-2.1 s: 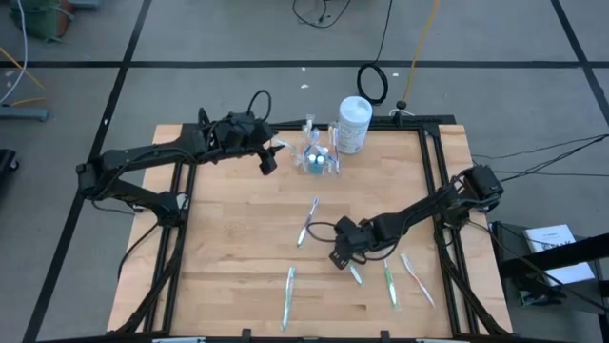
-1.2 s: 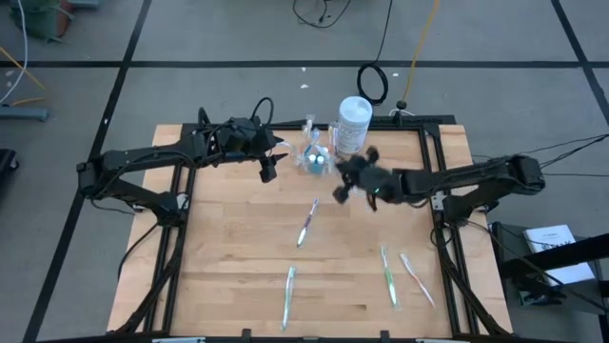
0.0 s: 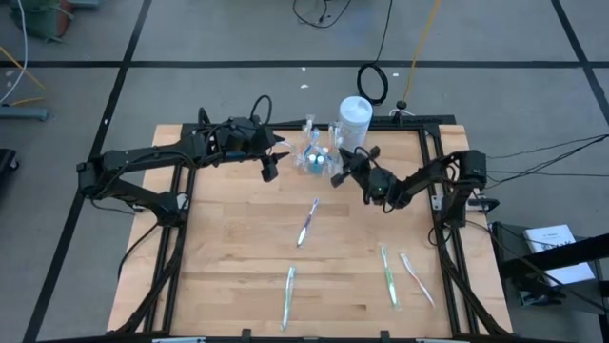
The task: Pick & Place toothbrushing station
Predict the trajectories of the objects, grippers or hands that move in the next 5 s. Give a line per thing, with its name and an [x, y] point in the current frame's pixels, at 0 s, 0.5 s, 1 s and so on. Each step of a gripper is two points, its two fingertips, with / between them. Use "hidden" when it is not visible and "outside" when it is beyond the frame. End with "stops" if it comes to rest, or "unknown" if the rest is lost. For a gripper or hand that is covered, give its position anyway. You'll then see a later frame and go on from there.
purple wrapped toothbrush: [307, 222] [307, 222] [307, 222] [307, 222] [307, 222] [304, 219] [299, 214] [296, 190] [299, 149] [303, 135] [302, 138]
robot's left gripper: [284, 139]/[289, 152] [286, 145]/[291, 157] [287, 165]/[291, 177] [305, 194]/[311, 203] [311, 197]/[318, 204] [312, 193]/[319, 200] [311, 196]/[316, 201] [315, 184]/[315, 184] [304, 112]/[305, 112] [311, 118]/[311, 118] [306, 113]/[306, 113]
robot's right gripper: [339, 149]/[339, 149] [337, 154]/[341, 151] [339, 149]/[347, 143] [346, 150]/[353, 143] [345, 156]/[351, 149] [345, 160]/[351, 154] [344, 166]/[350, 160] [344, 173]/[349, 167] stops

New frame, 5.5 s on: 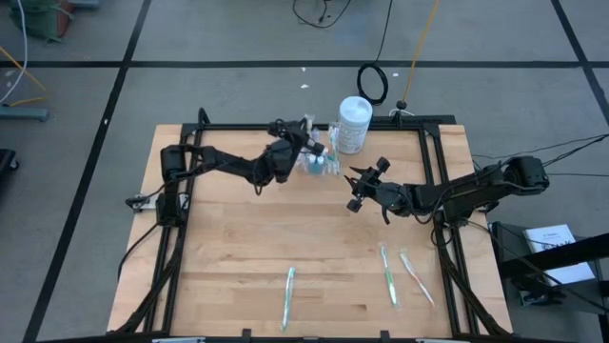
orange wrapped toothbrush: [417, 279] [417, 279] [417, 279] [417, 279] [417, 279] [417, 279] [417, 279] [417, 279] [417, 279] [416, 279] [388, 228]
robot's left gripper: [306, 118]/[306, 118] [286, 129]/[287, 129] [294, 138]/[294, 139] [291, 140]/[293, 141] [290, 139]/[295, 142] [288, 132]/[293, 137] [288, 146]/[292, 153] [288, 145]/[292, 152] [289, 146]/[293, 153] [274, 140]/[278, 148] [255, 126]/[261, 133]
robot's right gripper: [345, 175]/[350, 168] [345, 175]/[350, 168] [345, 174]/[350, 168] [340, 183]/[344, 176] [339, 186]/[345, 176] [340, 191]/[346, 180] [330, 225]/[333, 214] [389, 266]/[397, 260] [408, 268]/[417, 263] [408, 269]/[410, 268] [379, 232]/[379, 232]

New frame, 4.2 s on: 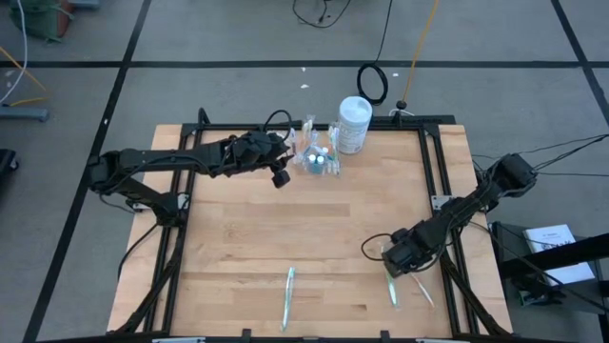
orange wrapped toothbrush: [417, 279] [416, 279] [369, 194] [338, 149] stops
mint green wrapped toothbrush: [287, 298] [287, 298] [287, 298] [287, 298] [287, 298] [287, 298] [287, 298] [288, 293] [289, 280] [284, 243] [284, 180]
robot's left gripper: [290, 148]/[293, 155] [262, 132]/[267, 139] [256, 126]/[261, 133] [256, 126]/[261, 133] [258, 131]/[264, 138] [266, 188]/[270, 194] [280, 249]/[285, 254] [284, 280]/[289, 285] [285, 271]/[288, 274] [293, 242]/[293, 242] [284, 159]/[284, 159]
robot's right gripper: [406, 269]/[414, 265] [405, 269]/[406, 268] [364, 193]/[364, 192] [338, 150]/[338, 149] [336, 154]/[337, 153] [333, 161]/[338, 156] [341, 149]/[348, 141] [336, 171]/[342, 162] [335, 187]/[339, 178] stops

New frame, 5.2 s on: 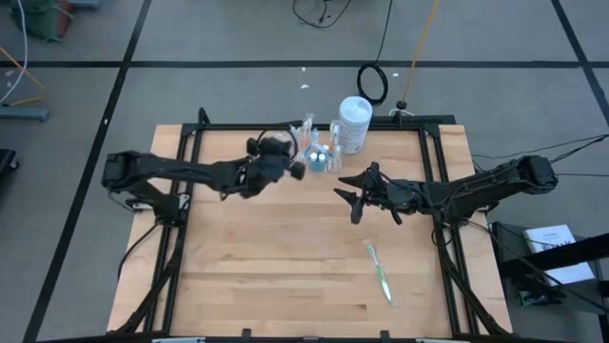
mint green wrapped toothbrush: [284, 154] [289, 150] [295, 146] [299, 143] stops
green wrapped toothbrush: [379, 272] [379, 272] [379, 272] [379, 272] [379, 272] [379, 272] [379, 272] [377, 269] [374, 264] [341, 208] [321, 159]
robot's left gripper: [289, 142]/[289, 142] [306, 126]/[306, 126] [299, 127]/[299, 127] [297, 142]/[297, 142] [304, 147]/[304, 148] [301, 148]/[306, 153] [286, 133]/[293, 139] [287, 135]/[294, 141] [280, 129]/[286, 137] [264, 115]/[271, 123] [261, 120]/[267, 128]
robot's right gripper: [335, 188]/[340, 179] [335, 188]/[340, 179] [335, 188]/[340, 179] [336, 189]/[340, 181] [334, 194]/[337, 184] [331, 208]/[332, 197] [355, 244]/[360, 237] [372, 261]/[378, 254] [373, 256]/[375, 254] [329, 197]/[329, 197] [316, 152]/[316, 152]

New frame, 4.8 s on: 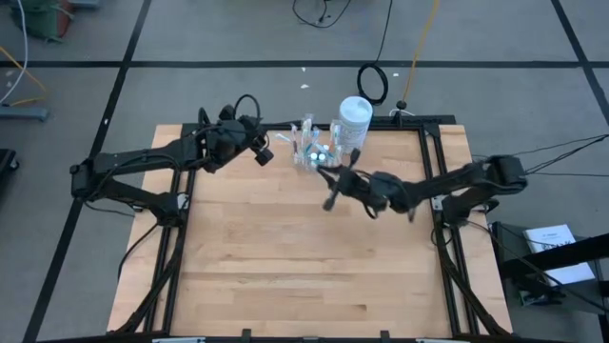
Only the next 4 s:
green wrapped toothbrush: [318, 167] [325, 147] [330, 148] [334, 148] [337, 148] stops
robot's left gripper: [262, 118]/[269, 125] [260, 122]/[266, 130] [260, 122]/[266, 130] [262, 124]/[268, 132] [239, 130]/[246, 137] [227, 161]/[229, 171] [230, 188]/[230, 198] [237, 193]/[237, 203] [238, 193]/[237, 203]
robot's right gripper: [316, 166]/[316, 165] [323, 142]/[323, 142] [330, 149]/[330, 149] [329, 153]/[333, 149] [350, 166]/[357, 156] [371, 199]/[371, 189] [386, 203]/[385, 195] [382, 210]/[381, 203] [381, 211]/[380, 205]

